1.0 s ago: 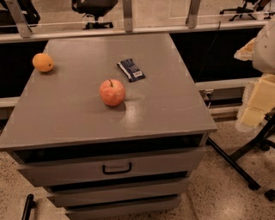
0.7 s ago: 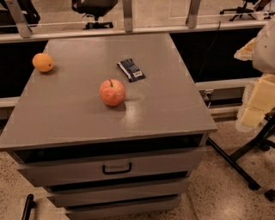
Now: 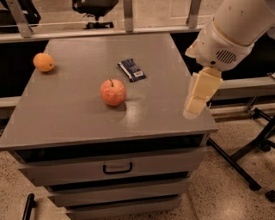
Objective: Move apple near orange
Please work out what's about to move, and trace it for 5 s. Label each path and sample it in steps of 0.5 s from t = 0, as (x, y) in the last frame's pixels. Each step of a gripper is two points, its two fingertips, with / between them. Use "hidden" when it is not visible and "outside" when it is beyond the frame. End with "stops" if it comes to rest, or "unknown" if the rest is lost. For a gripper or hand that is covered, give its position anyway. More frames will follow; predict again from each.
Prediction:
red apple: (113, 92) (113, 92) (113, 92) (113, 92) (113, 92) (113, 92) (112, 93) (111, 94) (111, 93) (104, 81) (96, 67)
robot gripper: (190, 116)/(187, 55) (135, 111)/(136, 60) (103, 104)/(106, 70) (102, 108)/(107, 66) (102, 110)/(108, 64) (108, 113)/(114, 70) (110, 110)/(113, 77) (109, 107)/(110, 82) (109, 107)/(110, 82) (103, 94)/(103, 70) (94, 79)/(95, 56)

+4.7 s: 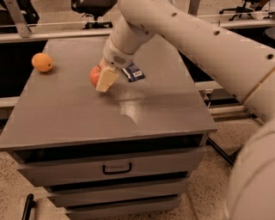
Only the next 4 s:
red apple: (102, 77) (93, 62) (83, 46) (77, 51) (73, 57) (68, 59) (65, 63) (64, 64) (63, 65)
robot gripper: (101, 90)/(101, 66) (91, 74)/(92, 51) (82, 58)/(82, 36) (74, 61)/(76, 40) (69, 67)/(73, 47) (64, 70)/(68, 49) (59, 74)/(62, 48) (58, 75)/(61, 42) (64, 72)/(68, 32)

